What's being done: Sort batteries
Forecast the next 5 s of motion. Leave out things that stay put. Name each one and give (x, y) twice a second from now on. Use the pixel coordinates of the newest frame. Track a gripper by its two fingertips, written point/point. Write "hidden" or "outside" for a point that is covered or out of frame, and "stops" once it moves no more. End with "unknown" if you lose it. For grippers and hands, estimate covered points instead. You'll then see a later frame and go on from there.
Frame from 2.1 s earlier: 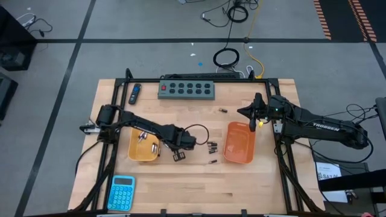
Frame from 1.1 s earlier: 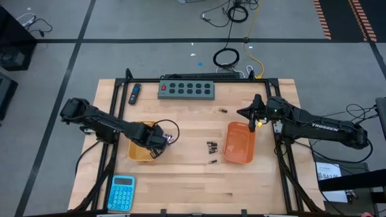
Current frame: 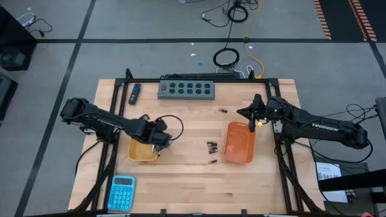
robot's left gripper: (156, 128)/(159, 133) (169, 135)/(170, 141) (166, 151)/(166, 156) (157, 157)/(158, 162) (155, 154)/(156, 160) (160, 152)/(164, 156) (158, 151)/(162, 155) (158, 152)/(161, 156) (162, 154)/(162, 155) (152, 149)/(153, 149) (140, 135)/(143, 142)

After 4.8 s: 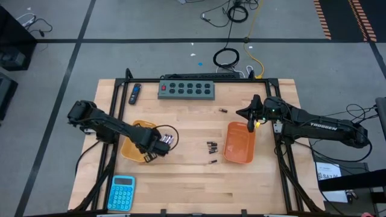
robot's left gripper: (141, 142)/(143, 145) (153, 129)/(155, 136) (171, 136)/(171, 142) (173, 135)/(176, 139) (191, 126)/(192, 131) (214, 128)/(216, 134) (212, 135)/(214, 141) (213, 137)/(215, 143) stops
robot's right gripper: (236, 112)/(236, 112) (234, 112)/(234, 112) (233, 113)/(233, 113) (233, 113)/(233, 113) (233, 114)/(233, 114) (225, 110)/(226, 107) (220, 112)/(222, 108) (220, 112)/(222, 108) (222, 111)/(222, 111) (220, 111)/(220, 110) (235, 132)/(236, 132)

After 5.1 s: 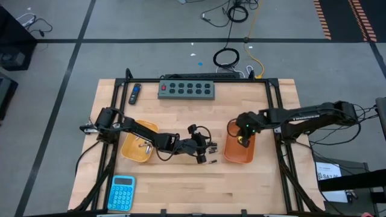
robot's left gripper: (210, 137)/(212, 143) (210, 134)/(212, 140) (212, 134)/(214, 140) (203, 152)/(203, 159) (191, 167)/(190, 173) (187, 168)/(186, 175) stops
robot's right gripper: (237, 134)/(238, 134) (236, 140)/(237, 138) (233, 138)/(235, 135) (215, 148)/(216, 144) (209, 164)/(209, 160) (212, 164)/(212, 160) (211, 164)/(211, 160) (209, 162)/(209, 161) (221, 146)/(221, 146) (235, 142)/(235, 142) (235, 143)/(236, 141)

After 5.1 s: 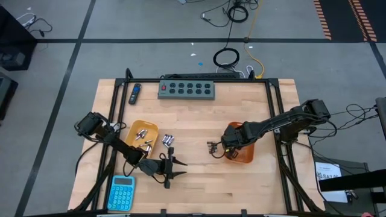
black and copper battery: hidden (233, 152) (236, 146) (238, 144) hidden hidden hidden hidden hidden (239, 148) (239, 148)
black and copper battery: (213, 151) (213, 151) hidden hidden hidden hidden hidden hidden hidden (241, 131) (241, 131)
robot's right gripper: (235, 143)/(236, 141) (216, 144)/(217, 141) (211, 154)/(211, 152) (211, 155)/(211, 149) (212, 154)/(211, 152) (206, 146)/(206, 145) (229, 142)/(229, 141) (231, 144)/(235, 138) (212, 139)/(213, 134) (205, 141)/(206, 137) (203, 145)/(205, 141)

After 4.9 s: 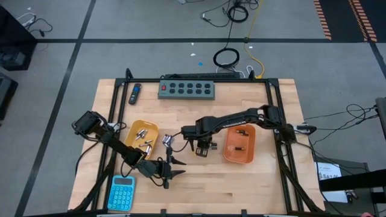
robot's right gripper: (203, 145)/(204, 140) (206, 145)/(207, 140) (209, 143)/(209, 138) (209, 138)/(210, 133) (211, 130)/(212, 126) (213, 134)/(215, 129) (216, 135)/(217, 132) (217, 132)/(217, 132) (228, 142)/(228, 142) (237, 146)/(238, 145) (233, 142)/(235, 138)

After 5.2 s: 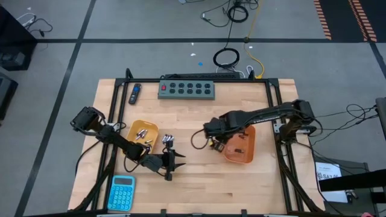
black and copper battery: (239, 151) (239, 154) (238, 159) (238, 160) (238, 159) (238, 159) (238, 159) hidden hidden hidden (238, 160)
robot's left gripper: (186, 157)/(186, 164) (186, 158)/(186, 165) (186, 158)/(185, 165) (186, 158)/(185, 165) (186, 158)/(185, 165) (184, 156)/(184, 162) (174, 139)/(175, 146) (174, 141)/(175, 147) (174, 133)/(175, 138) (174, 123)/(176, 128) (174, 119)/(177, 124)
robot's right gripper: (222, 138)/(224, 134) (215, 143)/(216, 139) (211, 145)/(212, 141) (211, 144)/(212, 140) (213, 145)/(214, 141) (210, 135)/(210, 134) (228, 139)/(229, 138) (235, 145)/(237, 141) (233, 132)/(236, 128) (237, 119)/(241, 115) (232, 118)/(235, 114)

